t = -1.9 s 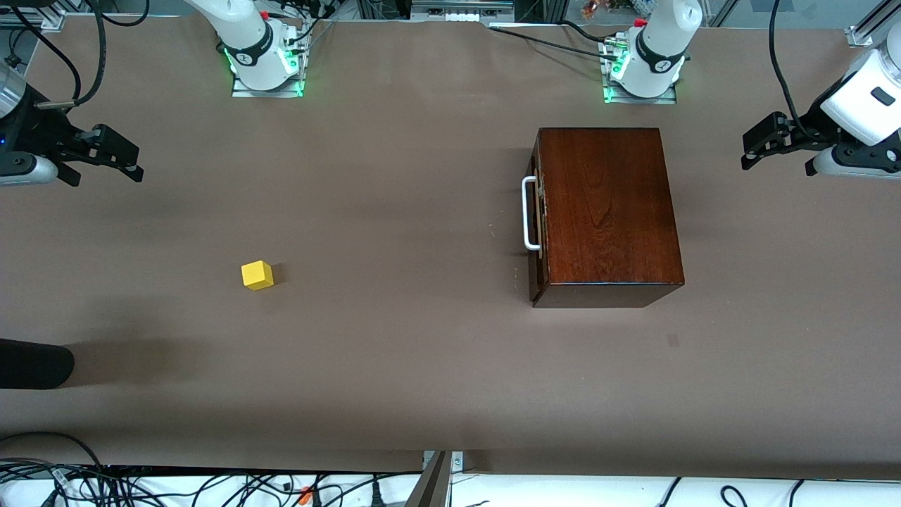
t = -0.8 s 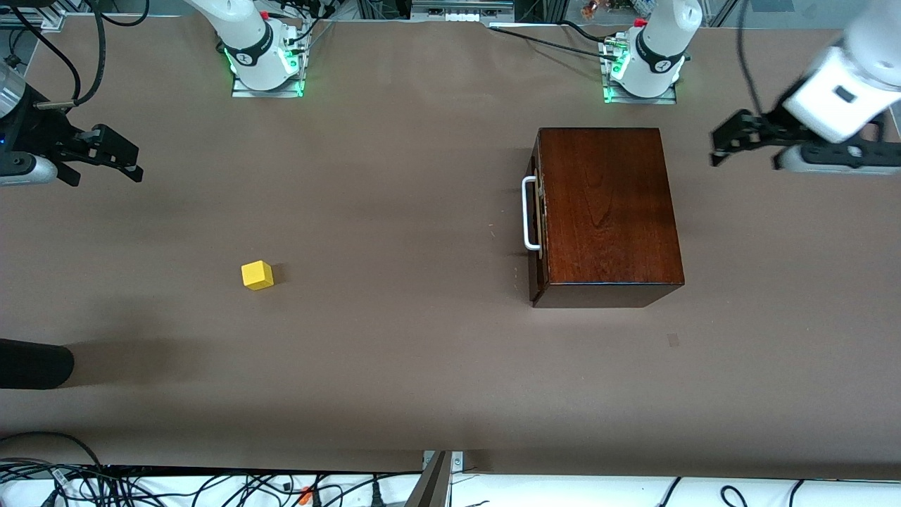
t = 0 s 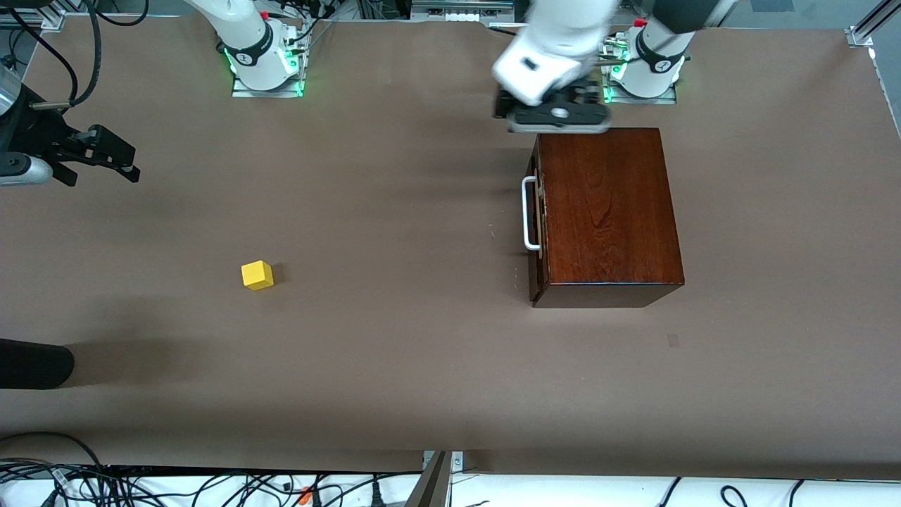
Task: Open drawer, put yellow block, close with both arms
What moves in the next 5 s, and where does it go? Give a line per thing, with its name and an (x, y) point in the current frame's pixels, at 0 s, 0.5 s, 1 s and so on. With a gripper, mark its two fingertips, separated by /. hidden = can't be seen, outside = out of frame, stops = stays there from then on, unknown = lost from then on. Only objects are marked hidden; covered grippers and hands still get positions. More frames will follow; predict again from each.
robot's left gripper: (516, 128)/(569, 128) (483, 139)/(531, 139) (482, 174)/(528, 174) (490, 193)/(532, 194) (493, 208)/(533, 210) (494, 213)/(533, 215) (494, 216)/(534, 216) (493, 217)/(532, 216) (492, 221)/(530, 219) (490, 220)/(529, 219) (485, 218)/(524, 216)

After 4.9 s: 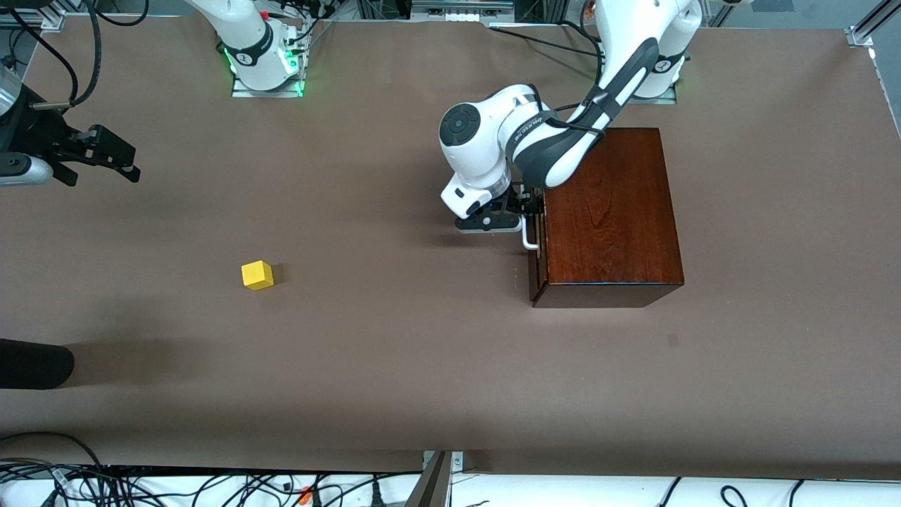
wooden drawer with white handle: (595, 214) (586, 214) (577, 214) (568, 214) (556, 214) (545, 214) (533, 214) (524, 214) stops
robot's left gripper: (487, 218)/(526, 217) (477, 214)/(515, 212) (469, 215)/(507, 213) (459, 215)/(497, 212) (448, 214)/(486, 212) (436, 214)/(475, 211) (420, 210)/(458, 208) (403, 204)/(442, 202) (466, 189)/(516, 187) (570, 198)/(623, 196) (662, 200)/(715, 204)
robot's right gripper: (77, 181)/(135, 178) (77, 181)/(135, 178) (78, 181)/(135, 178) (77, 183)/(135, 177) (84, 195)/(141, 189) (102, 212)/(157, 205) (127, 230)/(177, 220) (145, 239)/(192, 228) (191, 271)/(232, 260) (219, 282)/(257, 271) (230, 275)/(266, 266)

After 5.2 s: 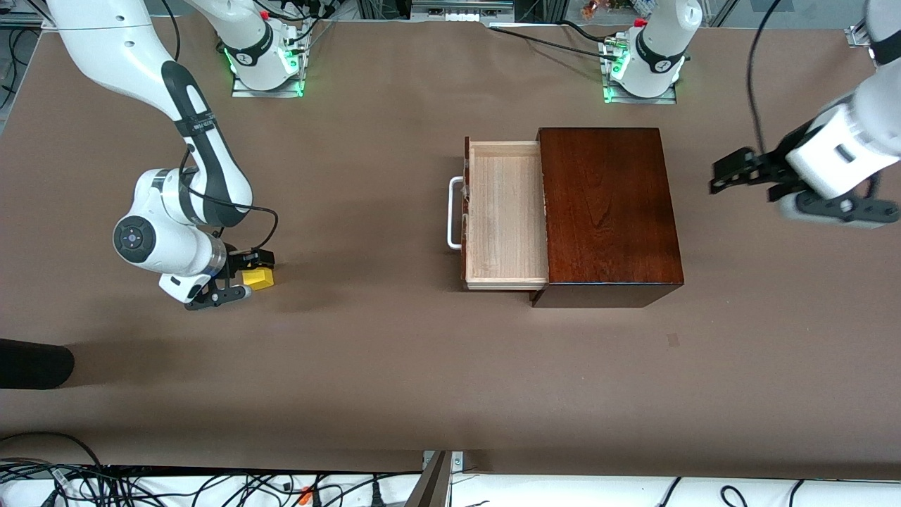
yellow block: (258, 275) (258, 275) (256, 280) (260, 258) (323, 226) (415, 189) (476, 162) (504, 172) (497, 187) (489, 197) (486, 200)
robot's left gripper: (712, 188)/(766, 195) (742, 178)/(799, 185) (736, 184)/(793, 192) (747, 183)/(806, 189) (748, 177)/(807, 183) (744, 174)/(803, 181) stops
robot's right gripper: (232, 274)/(268, 265) (239, 275)/(267, 267) (242, 279)/(263, 272) (241, 262)/(263, 252) (293, 235)/(315, 218) (410, 185)/(426, 164) (471, 168)/(481, 147) (498, 184)/(503, 164) (491, 197)/(494, 177) (483, 206)/(485, 186) (481, 209)/(482, 189)

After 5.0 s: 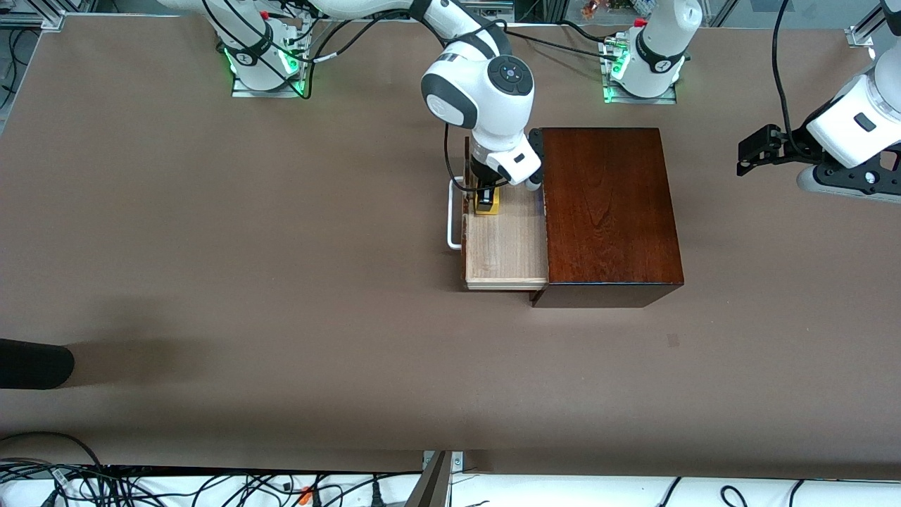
robot's left gripper: (741, 170)/(799, 178) (740, 170)/(798, 178) (741, 170)/(799, 178) (744, 169)/(803, 177) (726, 167)/(783, 178) (641, 150)/(695, 172) (532, 130)/(565, 170) (441, 133)/(456, 175) (443, 152)/(435, 192) (450, 176)/(441, 213) (455, 188)/(446, 224)
robot's right gripper: (481, 209)/(482, 189) (480, 210)/(481, 189) (485, 210)/(488, 175) (442, 205)/(455, 165) (280, 187)/(321, 147) (142, 199)/(205, 170) (96, 198)/(159, 173) (99, 182)/(156, 165) (104, 171)/(161, 160) stops

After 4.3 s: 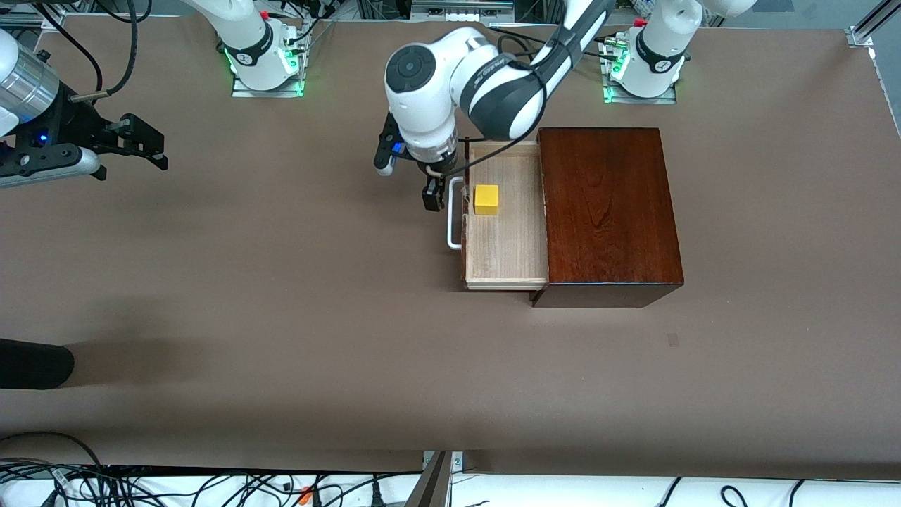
yellow block: (486, 200) (488, 200) (489, 200) (491, 200) (508, 200) (526, 200) (535, 200) hidden hidden hidden hidden
wooden drawer with white handle: (524, 214) (525, 214) (526, 214) (528, 214) (546, 214) (566, 214) (579, 214) (587, 214) (595, 214) stops
robot's left gripper: (449, 168)/(440, 206) (453, 185)/(444, 221) (458, 190)/(449, 226) (464, 190)/(455, 227) (487, 195)/(481, 232) (512, 203)/(509, 242) (521, 203)/(519, 243) (538, 203)/(539, 243) (542, 204)/(544, 245) (538, 205)/(541, 245) (501, 187)/(514, 224)
robot's right gripper: (107, 175)/(163, 166) (102, 174)/(159, 167) (96, 177)/(154, 170) (98, 181)/(156, 174) (96, 181)/(155, 174) stops

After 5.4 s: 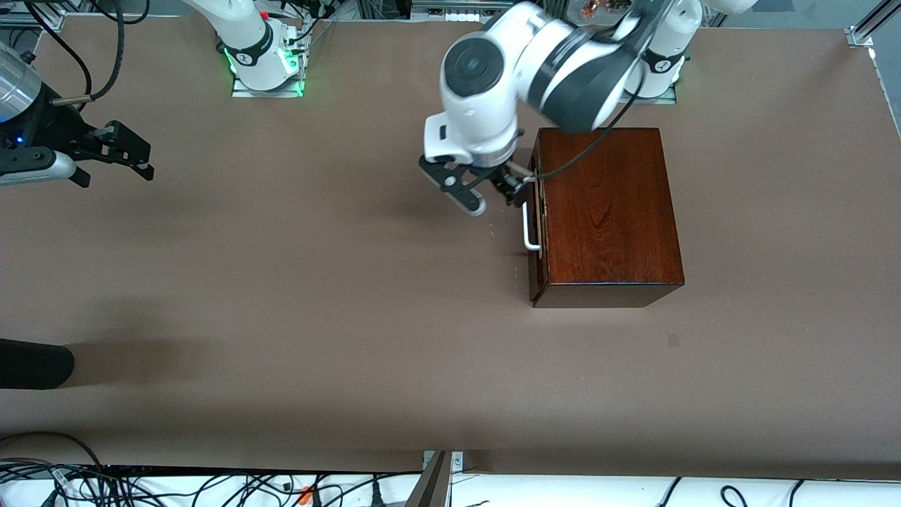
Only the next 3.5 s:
robot's left gripper: (477, 170)/(511, 199) (553, 178)/(606, 193) (641, 182)/(701, 186) (683, 192)/(743, 190) (711, 190)/(772, 189) (739, 188)/(801, 190) (748, 198)/(811, 204) (749, 192)/(809, 199)

